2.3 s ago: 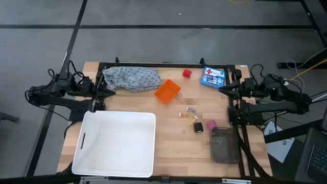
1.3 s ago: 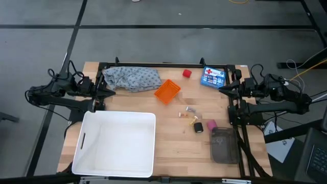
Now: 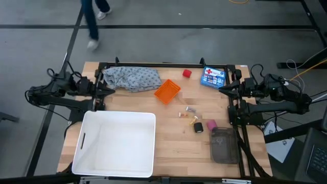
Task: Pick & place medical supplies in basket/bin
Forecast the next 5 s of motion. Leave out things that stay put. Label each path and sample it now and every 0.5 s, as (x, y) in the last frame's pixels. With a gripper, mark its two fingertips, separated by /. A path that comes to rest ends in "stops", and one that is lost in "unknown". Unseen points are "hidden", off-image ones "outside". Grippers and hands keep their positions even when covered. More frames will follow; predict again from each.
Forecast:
robot's left gripper: (117, 90)/(117, 90) (114, 86)/(114, 86) (114, 82)/(114, 82) (125, 84)/(125, 84) (137, 84)/(137, 85) (148, 87)/(149, 91) (163, 83)/(164, 89) (180, 94)/(178, 99) (185, 98)/(183, 103) (189, 99)/(187, 104) (188, 102)/(186, 107)
robot's right gripper: (219, 90)/(219, 88) (219, 90)/(219, 88) (219, 90)/(219, 88) (219, 90)/(219, 88) (220, 89)/(220, 87) (211, 85)/(211, 83) (203, 77)/(203, 75) (203, 76)/(204, 75) (218, 84)/(219, 82) (241, 93)/(241, 91) (231, 95)/(231, 93)

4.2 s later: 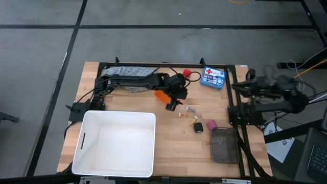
robot's left gripper: (186, 97)/(184, 102) (189, 100)/(188, 105) (187, 105)/(185, 110) (183, 110)/(182, 115) (183, 111)/(182, 116) (182, 111)/(182, 116) (184, 111)/(183, 114) (182, 97)/(181, 101) (168, 84)/(168, 87) (163, 85)/(163, 88) (166, 80)/(165, 86)
robot's right gripper: (233, 87)/(233, 85) (232, 91)/(232, 90) (231, 96)/(231, 94) stops

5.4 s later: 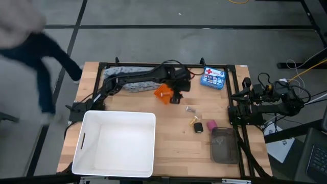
robot's left gripper: (185, 90)/(184, 96) (190, 107)/(187, 114) (190, 104)/(189, 111) (192, 103)/(191, 110) (190, 102)/(189, 109) (190, 104)/(189, 110) (189, 106)/(188, 110) (189, 107)/(189, 110) (190, 102)/(189, 105) (169, 82)/(169, 86) (165, 86)/(165, 89)

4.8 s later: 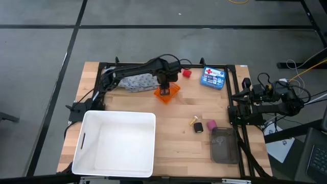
robot's left gripper: (167, 83)/(167, 86) (164, 88)/(164, 91) (168, 85)/(168, 91) (186, 97)/(187, 103) (186, 106)/(188, 112) (190, 112)/(194, 118) (190, 117)/(194, 122) (190, 119)/(194, 124) (190, 118)/(194, 123) (192, 120)/(193, 126) (192, 120)/(192, 126)

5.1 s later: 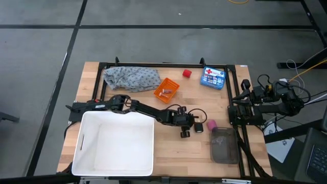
robot's left gripper: (192, 121)/(192, 126) (193, 122)/(193, 125) (199, 120)/(199, 123) (189, 106)/(190, 109) (180, 94)/(181, 96) (188, 88)/(189, 90) (181, 86)/(183, 88) (168, 87)/(169, 90) (163, 87)/(164, 89) (162, 86)/(164, 91) (177, 81)/(181, 88)

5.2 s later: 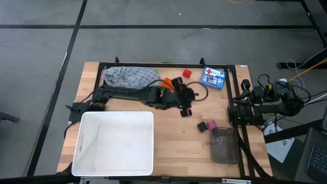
robot's left gripper: (190, 86)/(192, 95) (193, 101)/(195, 110) (192, 126)/(192, 137) (183, 131)/(178, 141) (143, 100)/(141, 109) (128, 96)/(127, 104) (125, 89)/(126, 97) (125, 89)/(126, 97) (126, 90)/(127, 98) stops
robot's right gripper: (232, 102)/(231, 100) (232, 102)/(232, 100) (232, 102)/(232, 100) (232, 102)/(231, 100) (232, 102)/(231, 101) (229, 99)/(228, 97) (210, 81)/(211, 80) (209, 74)/(210, 73) (194, 69)/(195, 69) (190, 72)/(191, 72) (187, 75)/(190, 74)

